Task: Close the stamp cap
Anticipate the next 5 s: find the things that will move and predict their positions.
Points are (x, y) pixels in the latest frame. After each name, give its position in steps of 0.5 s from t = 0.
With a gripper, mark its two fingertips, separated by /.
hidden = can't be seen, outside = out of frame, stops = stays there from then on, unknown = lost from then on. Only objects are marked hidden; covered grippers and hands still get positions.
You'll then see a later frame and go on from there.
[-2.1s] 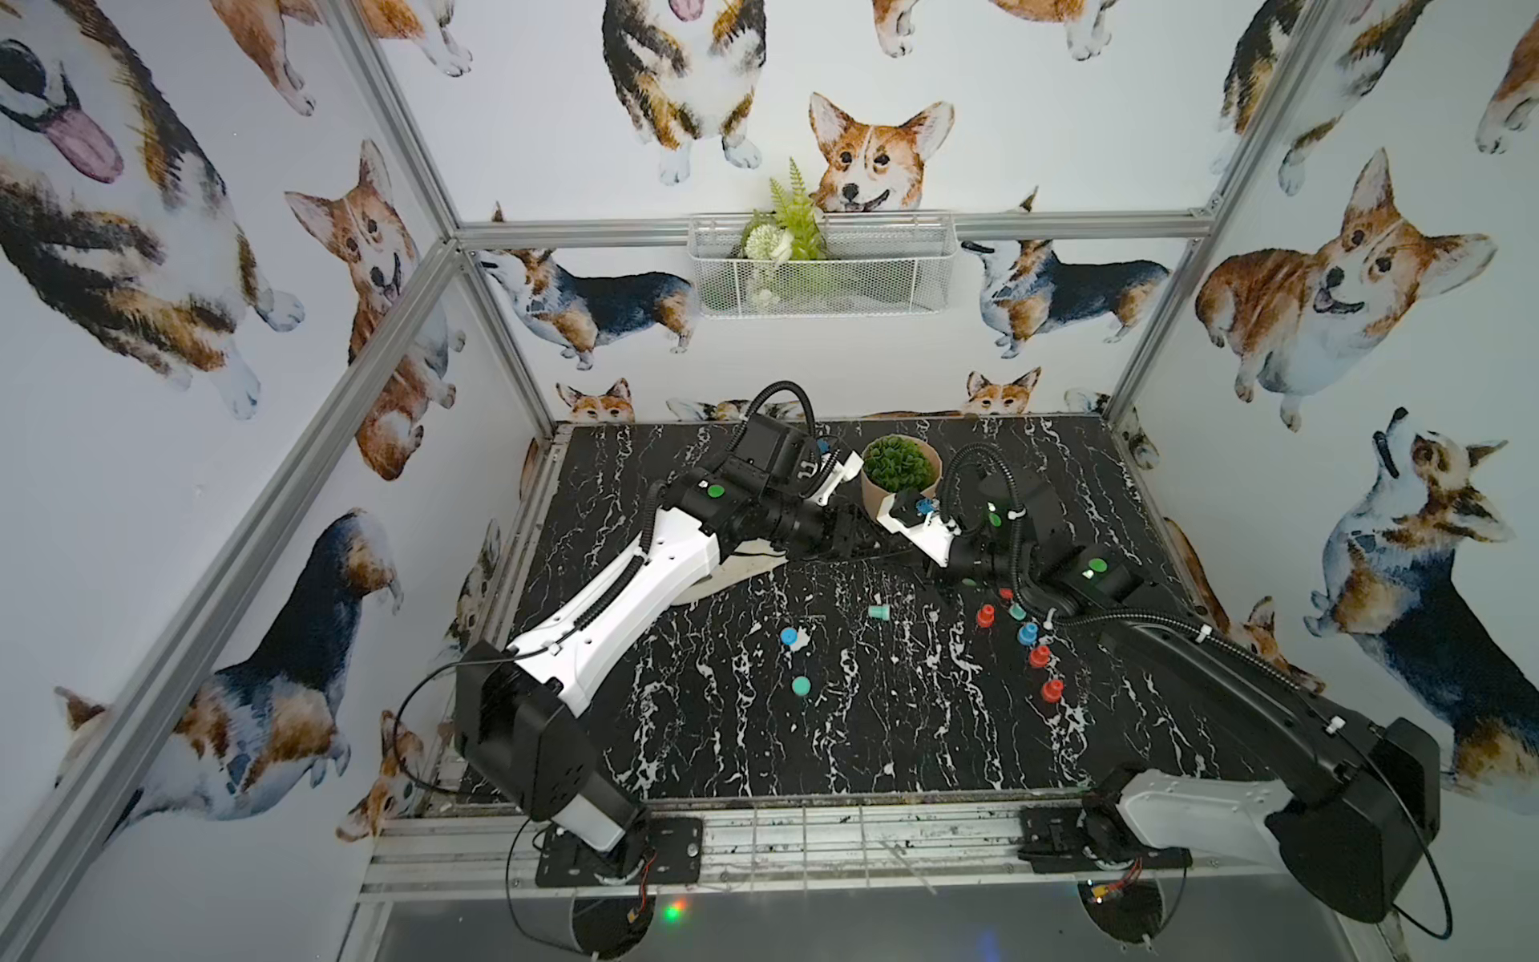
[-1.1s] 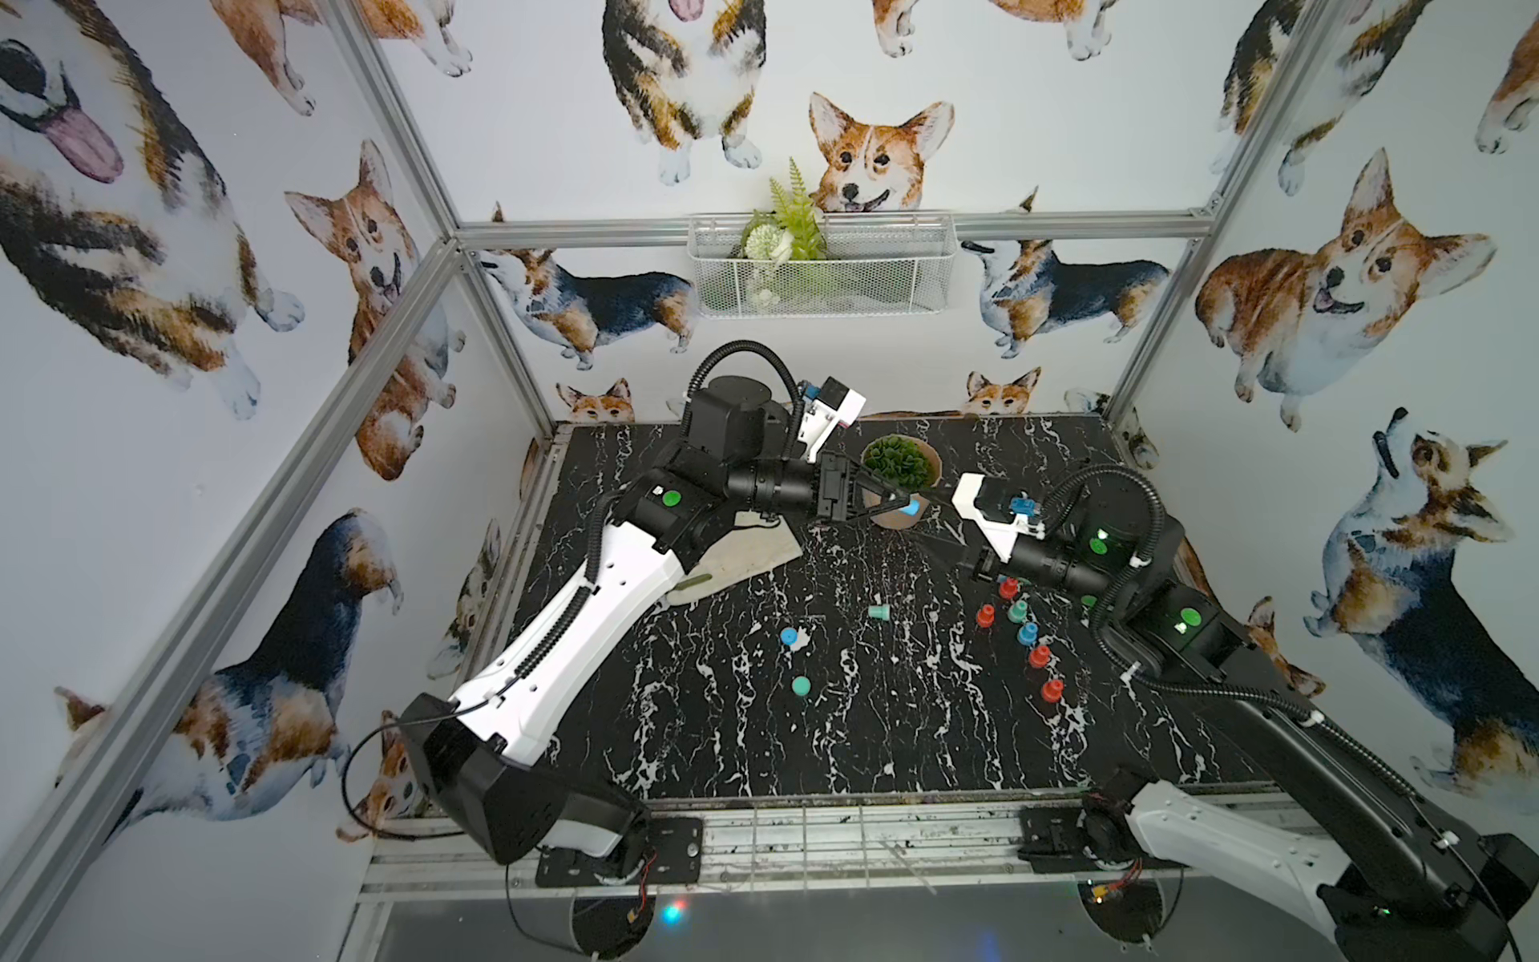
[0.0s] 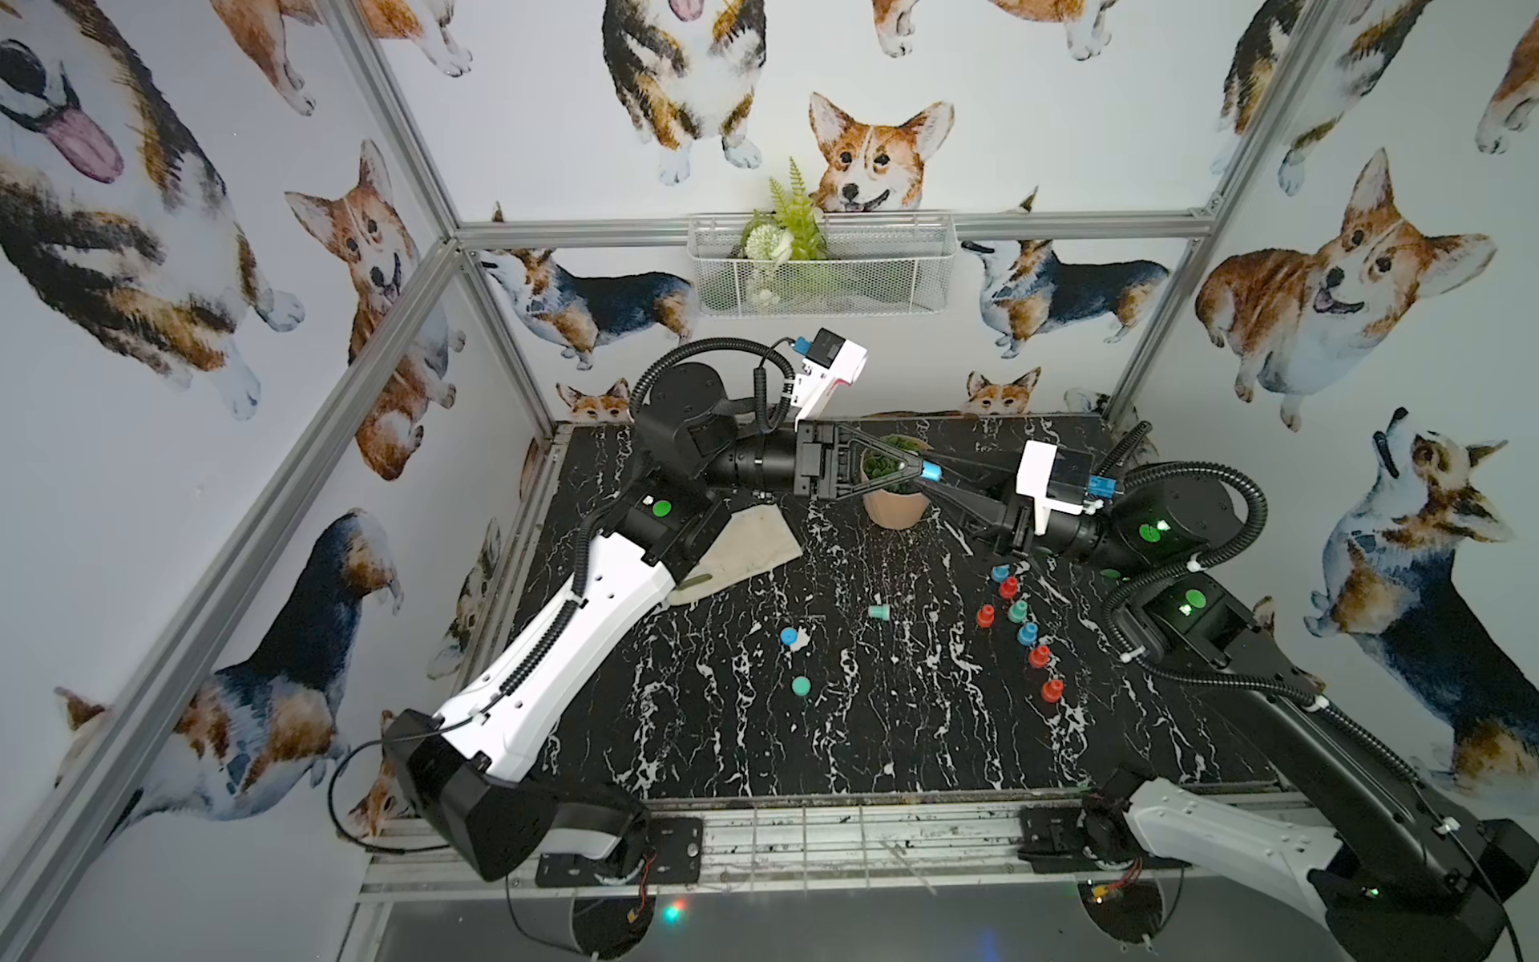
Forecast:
blue stamp: (928, 471) (915, 480) (902, 489) (856, 540) (812, 584) (796, 606) (791, 623) (791, 628) (791, 633) (791, 635) hidden
left gripper: (921, 464)/(919, 476) (896, 449)/(893, 460) (871, 434)/(867, 444) (791, 447)/(788, 459) (722, 484)/(718, 498) (688, 503)/(686, 517) stops
right gripper: (921, 452)/(911, 483) (912, 467)/(904, 491) (903, 482)/(897, 499) (860, 533)/(855, 548) (812, 577)/(816, 590) (792, 598)/(803, 608) (786, 618)/(798, 623) (785, 623)/(798, 627) (784, 628)/(798, 630) stops

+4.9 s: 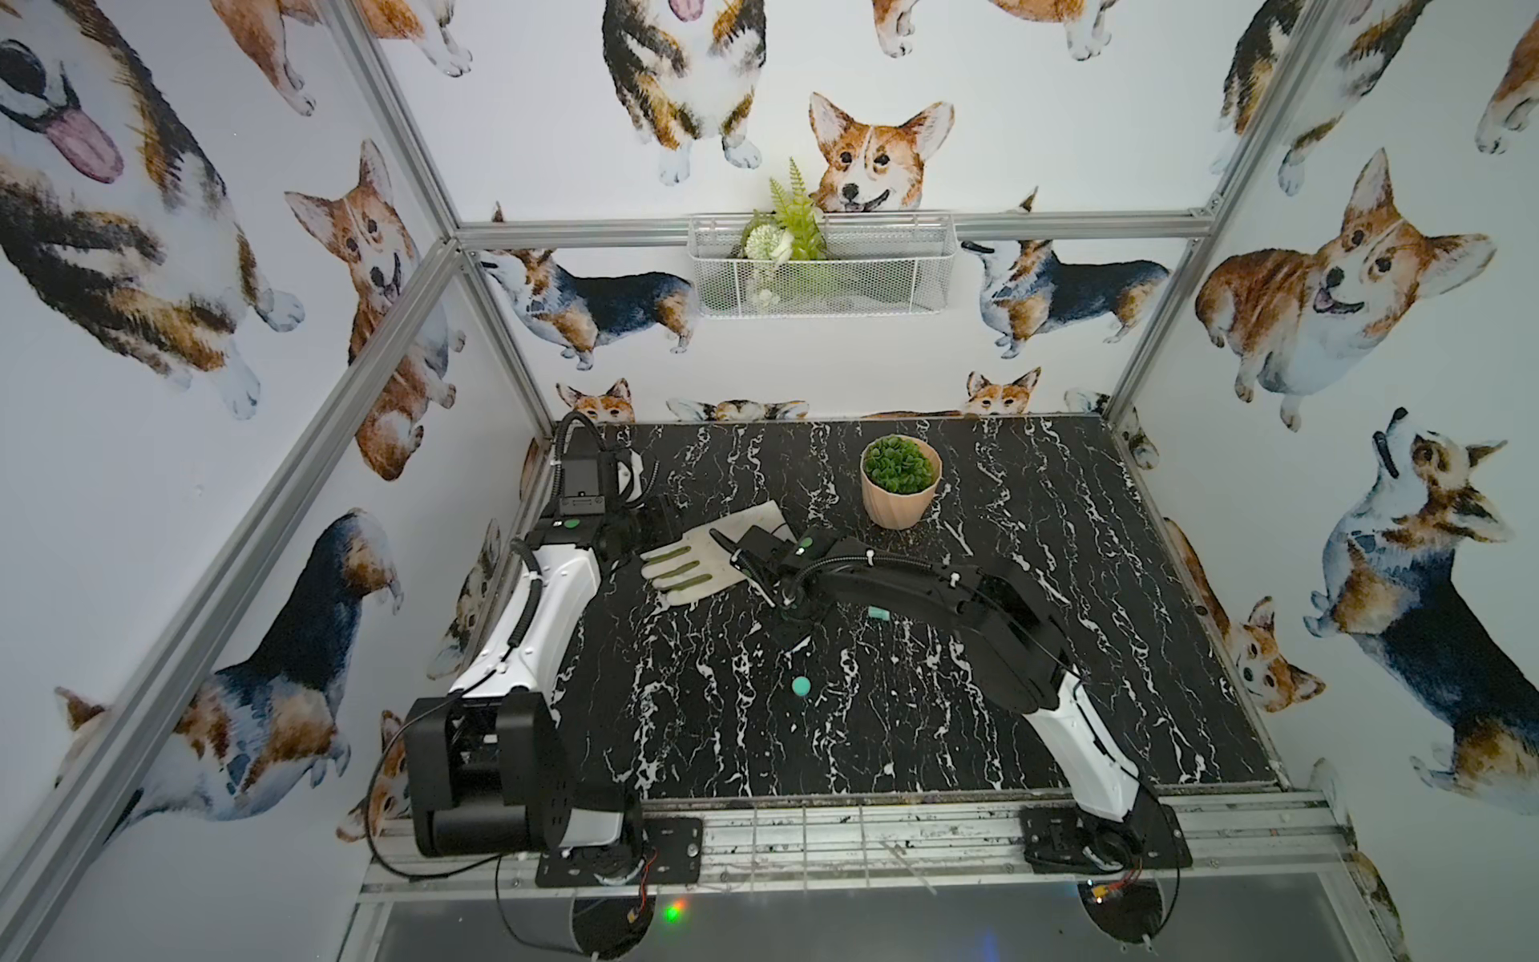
right gripper: (779, 640)/(794, 640) (803, 628)/(818, 630) (885, 611)/(900, 611) (970, 645)/(987, 645) (992, 651)/(1009, 649) (984, 647)/(1001, 645) stops

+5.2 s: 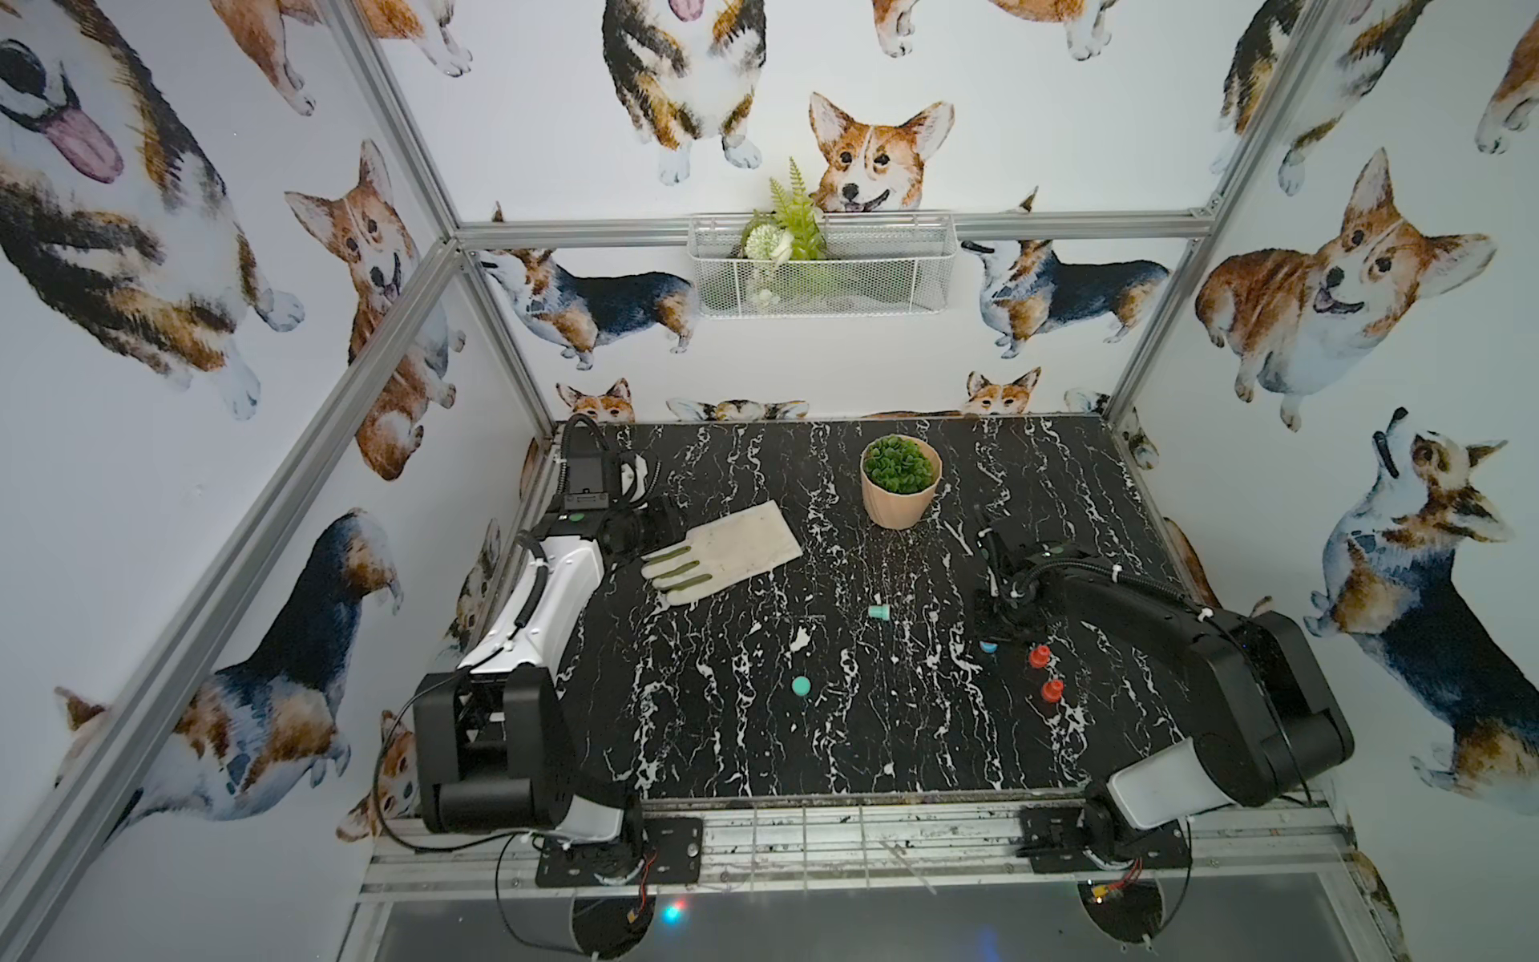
right gripper: (981, 642)/(998, 642) (981, 641)/(999, 641) (981, 640)/(1000, 640) (981, 637)/(1002, 637) (981, 623)/(1009, 623) (949, 593)/(979, 599) (886, 590)/(912, 600) (861, 606)/(884, 614) (863, 609)/(882, 616) (863, 607)/(876, 612) (861, 586)/(873, 592)

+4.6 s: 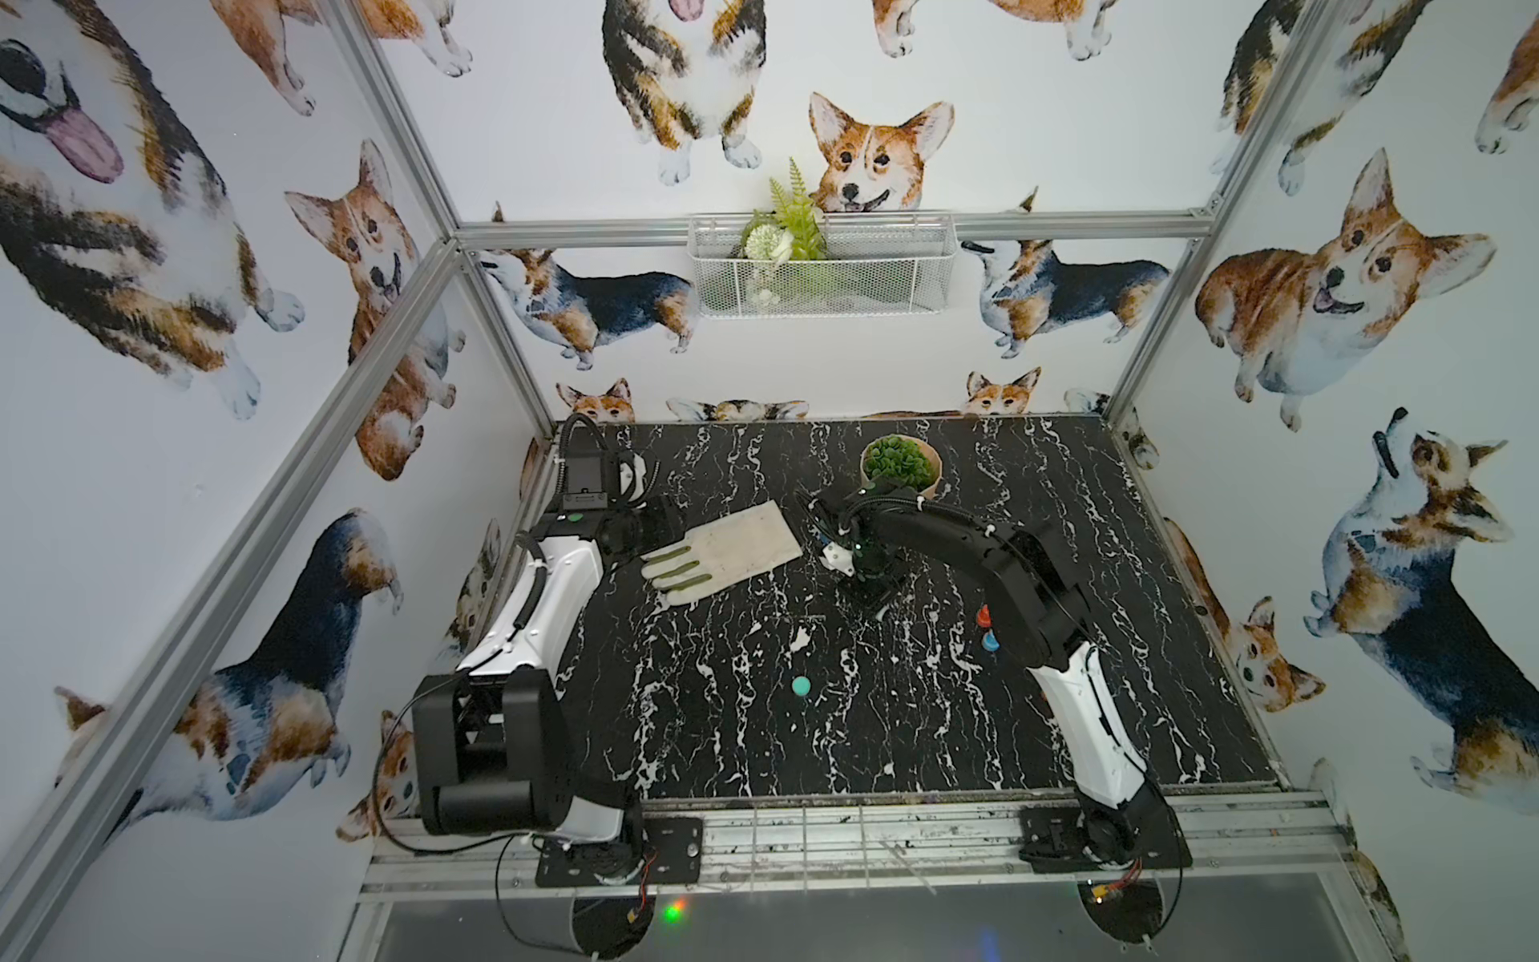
green stamp: hidden hidden (861, 542) (863, 483) (856, 476) (848, 468) (840, 461) (837, 457) (840, 454) (855, 452) (868, 479)
left gripper: (683, 512)/(681, 527) (694, 506)/(691, 520) (750, 484)/(749, 497) (837, 462)/(837, 471) (841, 462)/(843, 472) (845, 462)/(849, 473) (848, 461)/(853, 473) (842, 457)/(849, 469) (842, 452)/(849, 464) (852, 449)/(854, 459) (865, 476)/(864, 487)
right gripper: (863, 606)/(875, 611) (860, 581)/(872, 587) (860, 535)/(868, 545) (866, 479)/(870, 491) (858, 470)/(862, 482) (850, 461)/(853, 473) (843, 454)/(845, 466) (839, 449)/(842, 464) (847, 442)/(852, 461) (920, 400)/(922, 415) (911, 441)/(909, 470)

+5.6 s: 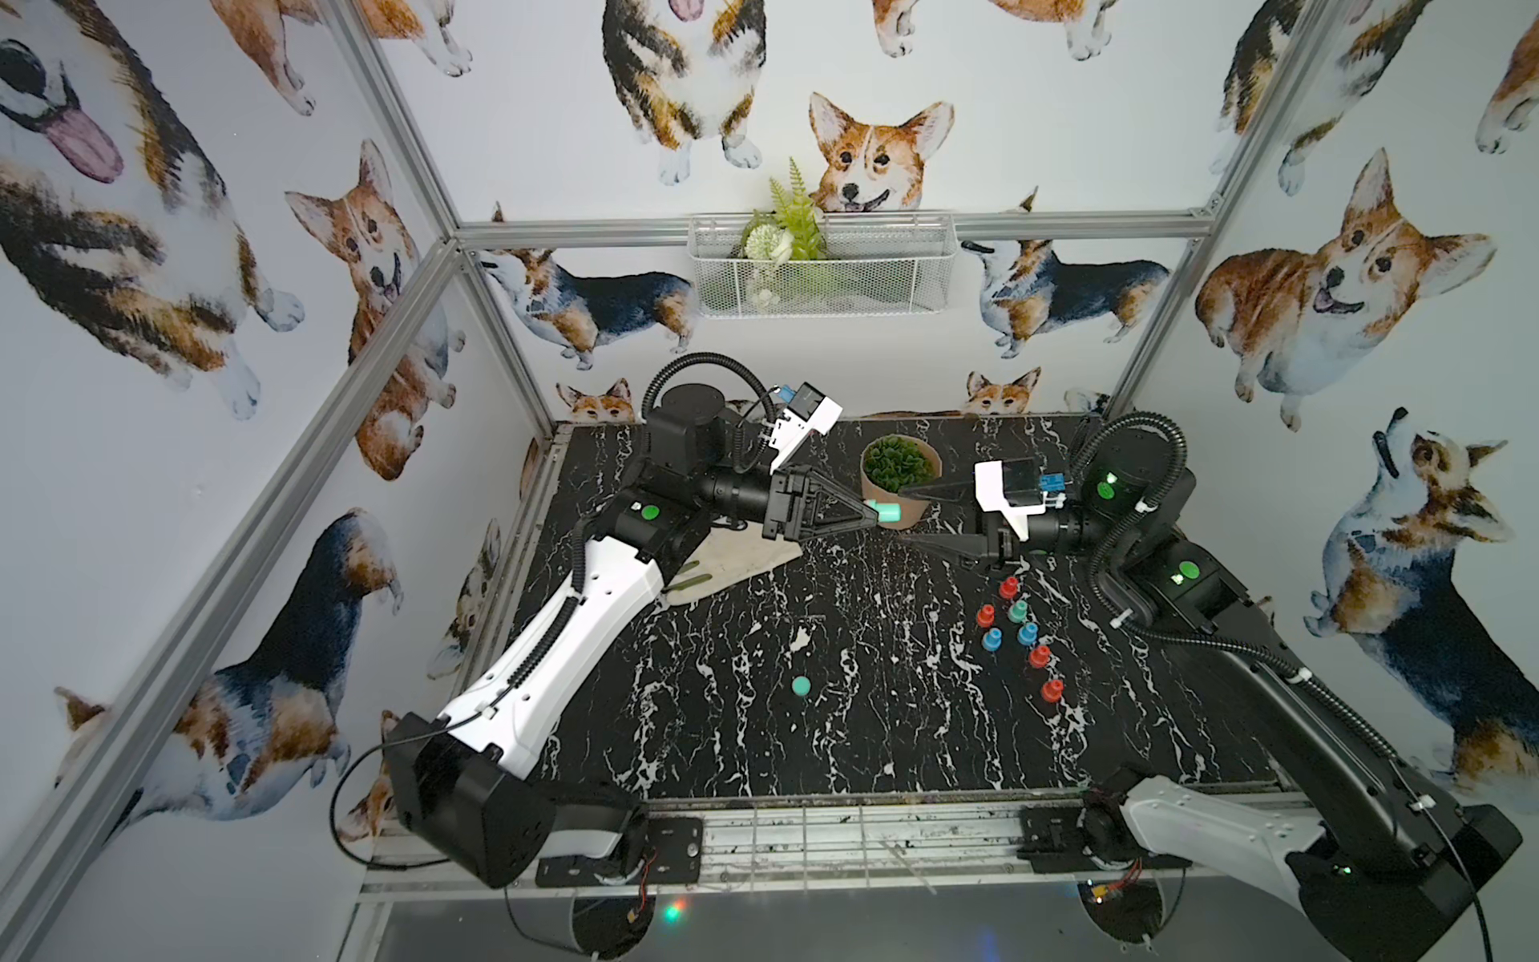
green stamp: (885, 512) (885, 514) (881, 517) (863, 530) (845, 543) (830, 579) (816, 640) (804, 673) (801, 681) hidden hidden
left gripper: (880, 507)/(875, 522) (880, 509)/(875, 522) (873, 507)/(869, 519) (839, 492)/(835, 506) (805, 478)/(802, 494) (760, 481)/(757, 498) (716, 504)/(714, 522) (705, 512)/(702, 529) stops
right gripper: (899, 491)/(892, 536) (887, 496)/(881, 534) (875, 503)/(870, 534) (861, 519)/(856, 544) (847, 534)/(843, 554) (832, 571)/(832, 587) (811, 634)/(821, 645) (796, 672)/(811, 675) (793, 683)/(807, 683) (791, 690)/(806, 690) (791, 699)/(806, 699)

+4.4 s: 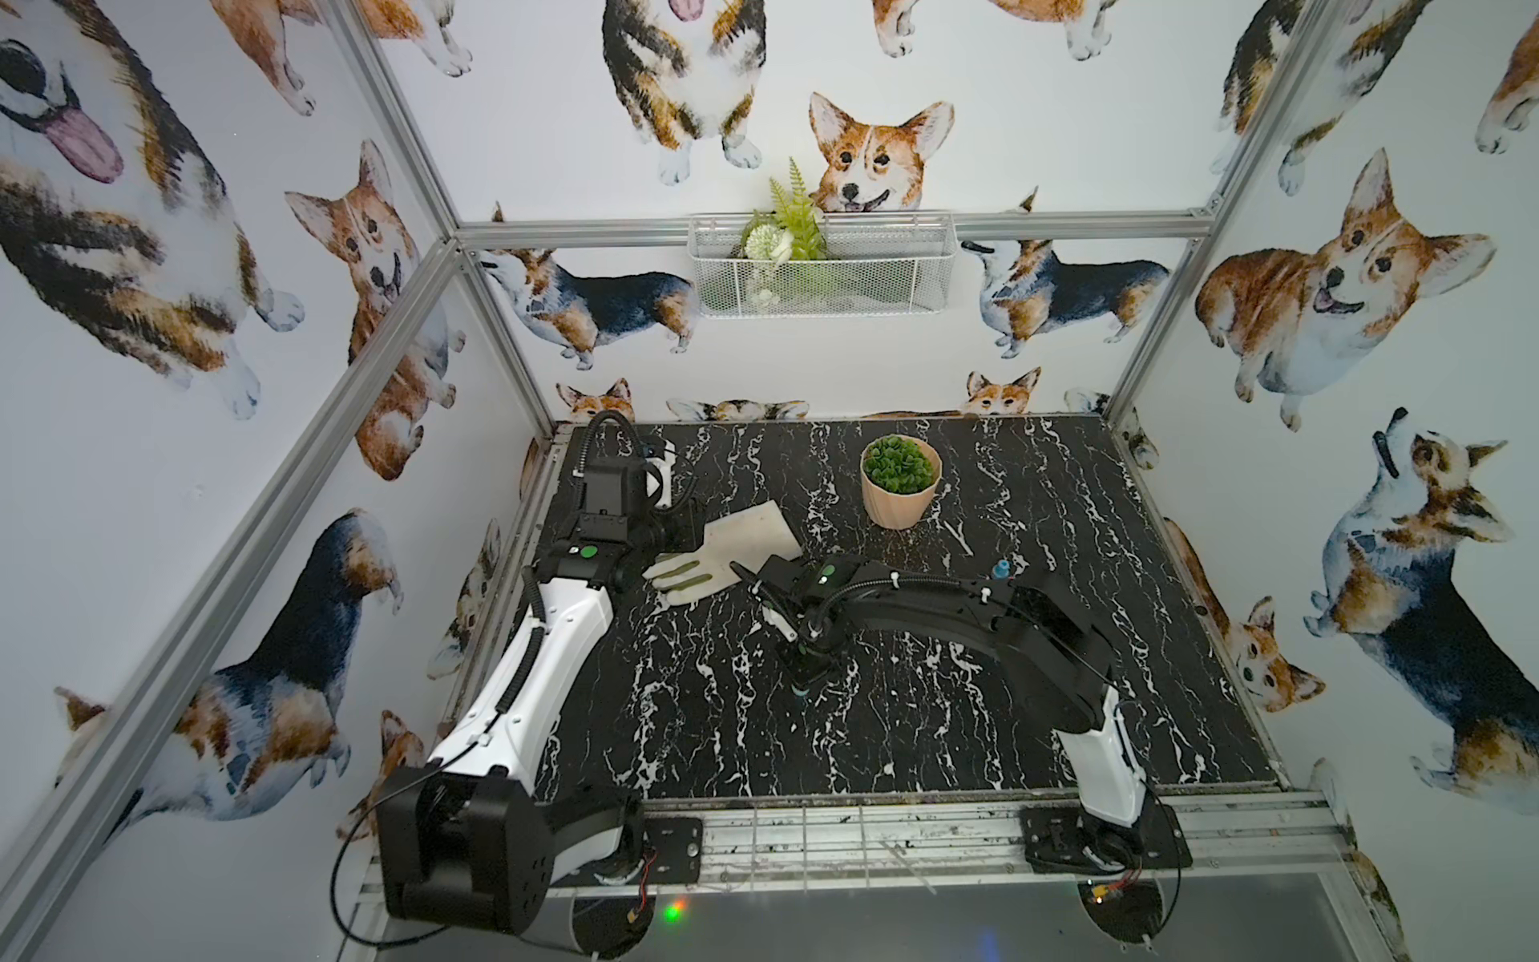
left gripper: (705, 512)/(702, 529) (702, 510)/(700, 527) (698, 517)/(696, 532) (697, 520)/(695, 535) (697, 521)/(695, 536) (697, 522)/(695, 536) (697, 522)/(695, 536) (697, 522)/(695, 536) (699, 522)/(697, 537) (710, 527)/(710, 544) (700, 563)/(712, 577)
right gripper: (791, 688)/(806, 688) (791, 697)/(806, 697) (791, 705)/(806, 705) (848, 700)/(863, 700) (926, 689)/(942, 689) (1000, 684)/(1016, 682) (1001, 683)/(1017, 683) (998, 681)/(1019, 681) (994, 657)/(1025, 658) (1019, 612)/(1050, 620) (1065, 606)/(1089, 616)

